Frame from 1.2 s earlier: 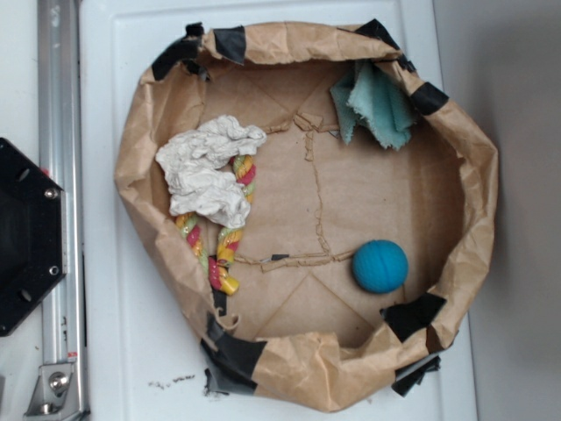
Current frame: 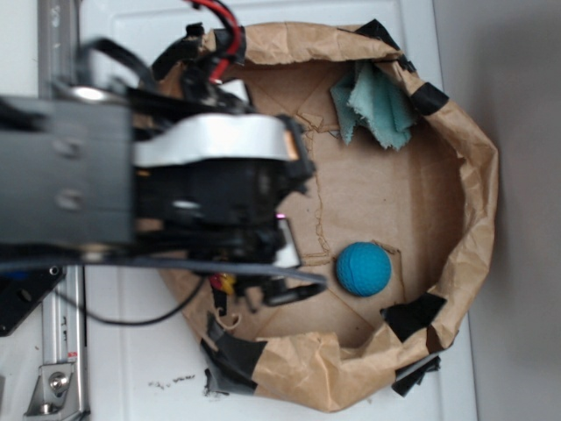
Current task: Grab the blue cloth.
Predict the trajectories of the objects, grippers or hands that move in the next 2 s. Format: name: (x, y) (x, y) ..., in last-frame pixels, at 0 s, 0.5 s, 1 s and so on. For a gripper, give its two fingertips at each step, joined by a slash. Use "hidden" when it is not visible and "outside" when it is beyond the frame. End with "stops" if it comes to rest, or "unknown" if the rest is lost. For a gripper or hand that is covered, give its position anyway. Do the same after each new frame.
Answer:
black robot gripper: (237, 91)/(286, 244) (285, 82)/(323, 214) (333, 72)/(360, 184) (362, 73)/(381, 166) (367, 86)/(380, 146)

